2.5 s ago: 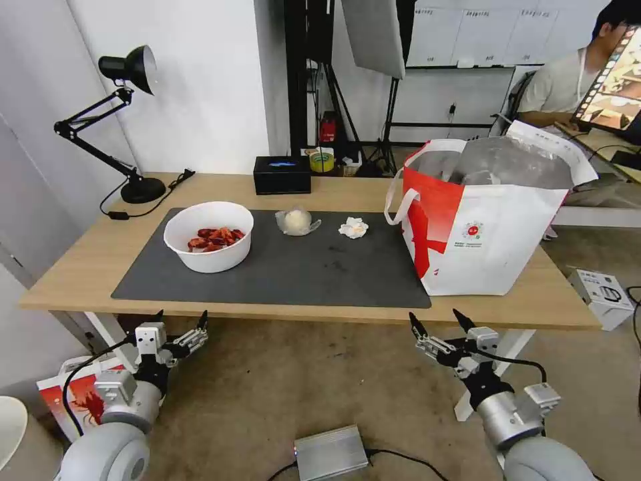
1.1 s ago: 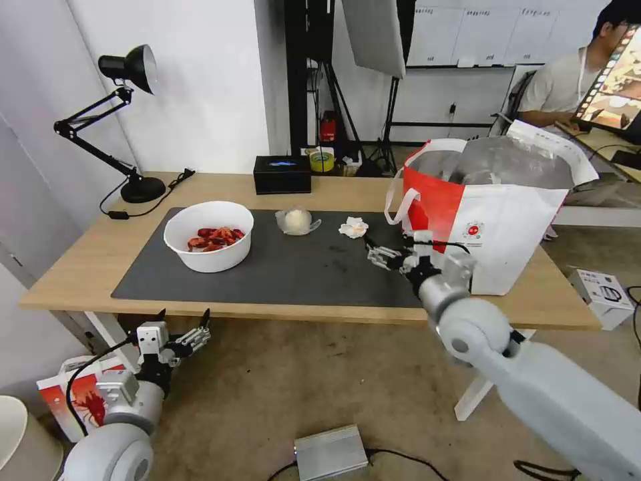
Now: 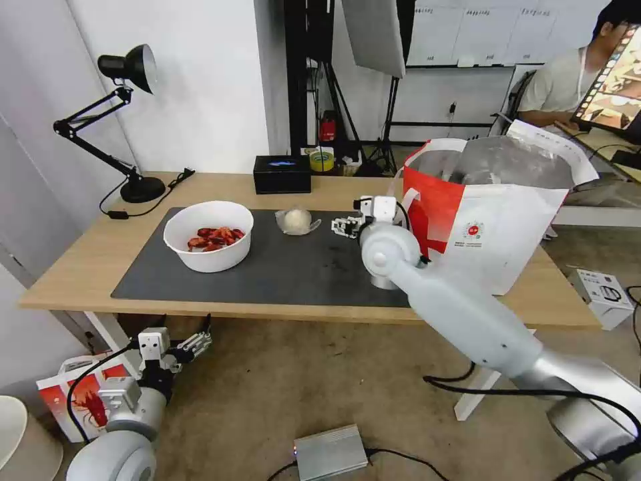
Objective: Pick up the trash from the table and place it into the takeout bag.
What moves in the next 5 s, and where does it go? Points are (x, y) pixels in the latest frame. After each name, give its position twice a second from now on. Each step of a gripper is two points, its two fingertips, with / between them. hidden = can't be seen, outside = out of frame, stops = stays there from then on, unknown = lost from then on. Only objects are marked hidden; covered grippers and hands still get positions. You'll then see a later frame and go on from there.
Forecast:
robot's right gripper: (376, 223)/(338, 222) (377, 214)/(339, 213) (374, 211)/(337, 210) (373, 208)/(336, 207) (371, 204)/(335, 204) (371, 201)/(336, 201) (370, 200)/(335, 201) (366, 202)/(332, 204) (369, 207)/(335, 209) (370, 210)/(336, 212) (370, 214)/(337, 216)

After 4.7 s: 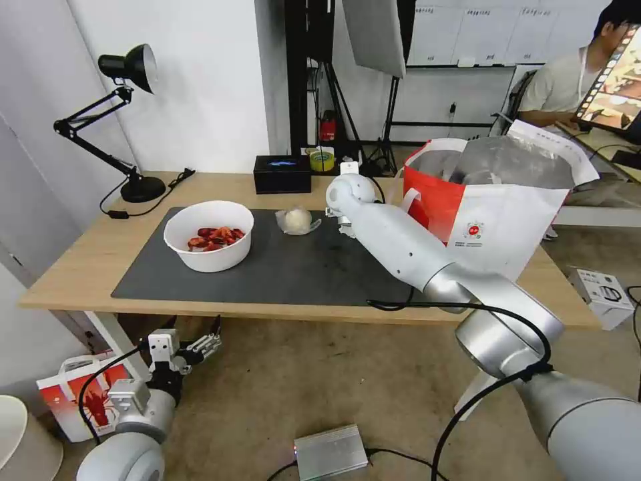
robot's right gripper: (370, 211)/(336, 213) (369, 215)/(336, 217) (369, 218)/(337, 220) (366, 222)/(349, 223) (361, 227)/(360, 227) (360, 227)/(360, 227) (357, 205)/(357, 205) (353, 174)/(353, 174) (361, 146)/(361, 146) (395, 103)/(395, 103) (443, 113)/(442, 113)

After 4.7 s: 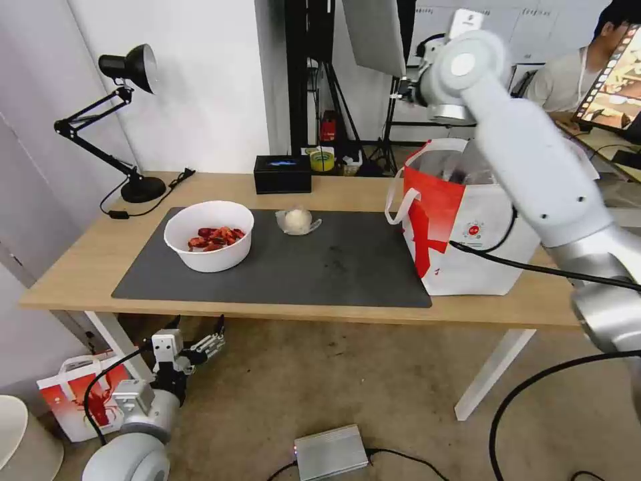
robot's right gripper: (411, 96)/(411, 96) (463, 128)/(463, 128) (476, 160)/(471, 159) (488, 167)/(459, 160) (479, 130)/(437, 116) (446, 147)/(404, 151) (437, 202)/(394, 216) (447, 186)/(402, 197) (440, 198)/(393, 210) (440, 258)/(396, 268) (438, 278)/(394, 287)

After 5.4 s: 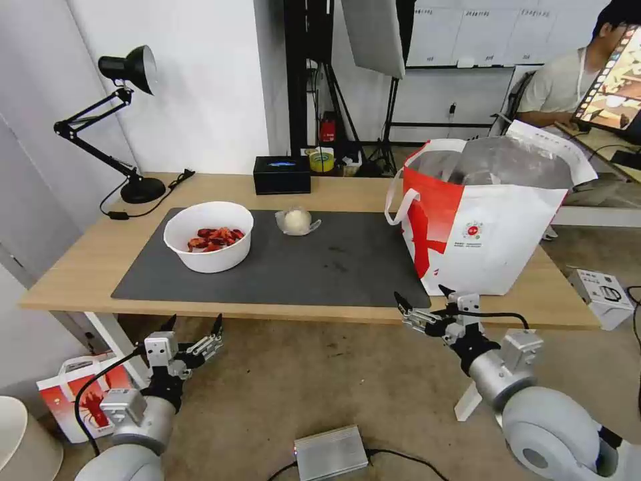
robot's left gripper: (174, 318)/(221, 316) (173, 318)/(221, 315) (173, 316)/(220, 314) (173, 316)/(220, 313) (173, 317)/(220, 314) (174, 317)/(221, 314) (171, 318)/(219, 315) (169, 321)/(217, 317) (169, 322)/(217, 317) (161, 314)/(209, 312) (160, 312)/(208, 310)
robot's right gripper: (439, 288)/(396, 296) (440, 292)/(397, 299) (441, 306)/(397, 312) (443, 309)/(399, 313) (443, 306)/(399, 311) (420, 244)/(380, 254) (384, 210)/(349, 216) (362, 206)/(326, 209) (337, 194)/(302, 195) (328, 198)/(294, 200) (320, 196)/(287, 199)

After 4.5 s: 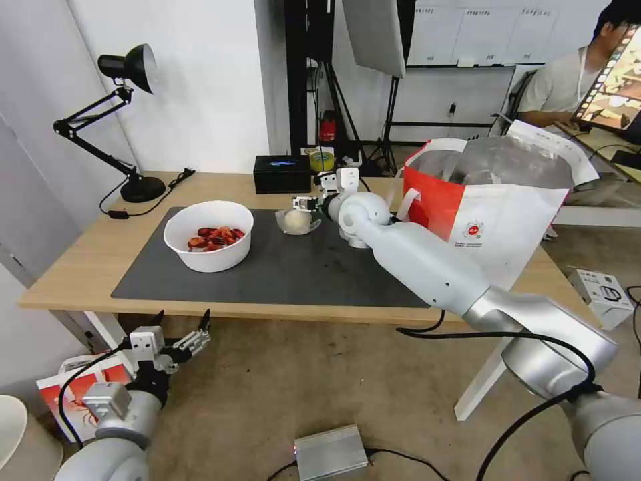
bun in clear plastic wrap: (296, 221) (296, 221) (296, 221) (296, 221) (296, 221) (296, 221) (296, 221) (295, 221) (295, 221) (292, 221) (292, 209)
robot's left gripper: (161, 314)/(209, 312) (160, 312)/(208, 310) (162, 313)/(210, 311) (166, 313)/(214, 310) (170, 312)/(217, 310) (172, 313)/(219, 311) (174, 316)/(221, 313) (177, 314)/(224, 312) stops
robot's right gripper: (328, 198)/(294, 200) (320, 196)/(287, 199) (316, 203)/(284, 207) (316, 207)/(284, 212) (314, 212)/(283, 218) (314, 214)/(284, 222) (313, 216)/(285, 226) (313, 216)/(285, 226) (312, 215)/(284, 226) (304, 221)/(291, 227) (297, 211)/(296, 211)

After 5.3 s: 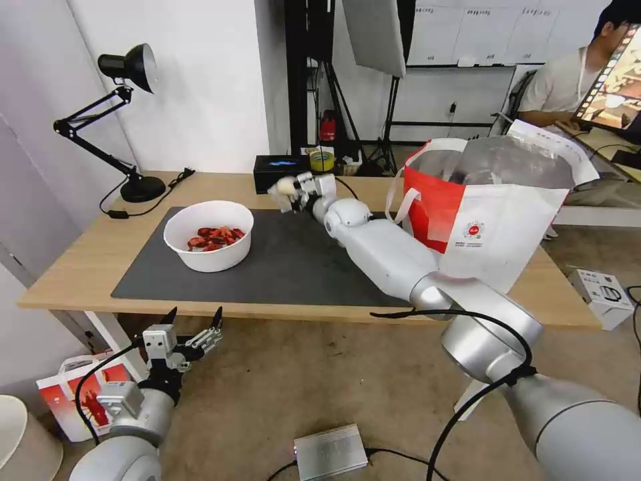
bun in clear plastic wrap: (285, 191) (298, 147) (344, 125) (390, 102) (443, 116) (473, 144) hidden hidden hidden hidden hidden
robot's left gripper: (174, 311)/(221, 309) (172, 311)/(220, 309) (171, 313)/(219, 311) (163, 319)/(212, 315) (166, 319)/(216, 316) (168, 319)/(219, 317) (173, 319)/(223, 317) (173, 317)/(224, 316) (174, 316)/(224, 315) (172, 314)/(223, 312) (168, 310)/(218, 308)
robot's right gripper: (291, 191)/(289, 192) (306, 152)/(304, 152) (343, 122)/(341, 122) (394, 105)/(391, 104) (453, 119)/(451, 119) (479, 150)/(477, 149) (493, 159)/(479, 156) (510, 160)/(468, 151) (508, 115)/(460, 104) (471, 96)/(422, 101) (427, 216)/(383, 227)

